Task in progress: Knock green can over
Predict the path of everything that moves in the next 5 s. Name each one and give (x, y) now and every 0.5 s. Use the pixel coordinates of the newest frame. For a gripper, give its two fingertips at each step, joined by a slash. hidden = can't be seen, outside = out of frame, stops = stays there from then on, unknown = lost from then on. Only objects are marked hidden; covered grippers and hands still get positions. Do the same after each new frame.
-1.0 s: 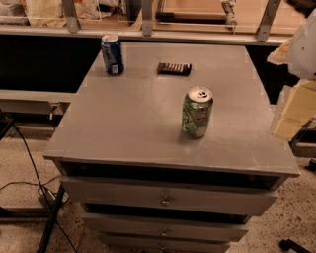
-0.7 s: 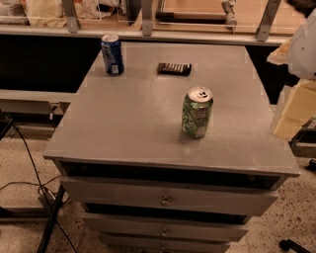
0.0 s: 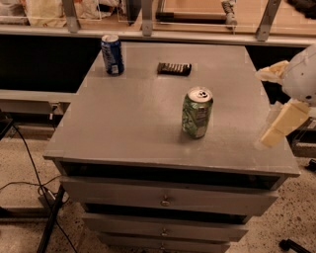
robot gripper: (256, 75)/(258, 146) (251, 80)/(248, 147) (247, 83)/(238, 145) (241, 82)/(228, 139) (231, 74)/(216, 130) (227, 85)/(210, 137) (222, 92)/(202, 140) (213, 94)/(193, 140) (200, 90)/(182, 138) (195, 84)/(180, 136) (195, 81)/(181, 136)

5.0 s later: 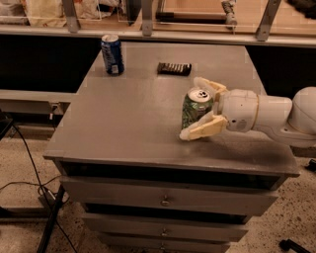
green can: (197, 113) (196, 110) (196, 108) (196, 98) (201, 81) (211, 76) (226, 85) (228, 93) (229, 102) (222, 116) (219, 128)
robot gripper: (195, 81)/(181, 136) (191, 83)/(180, 127) (188, 85)/(178, 119) (186, 77)/(177, 105) (188, 65)/(181, 93) (194, 65)/(192, 92) (205, 75)/(209, 103) (211, 85)/(213, 112) (216, 94)/(218, 123) (208, 98)/(212, 134) (208, 85)/(217, 143)

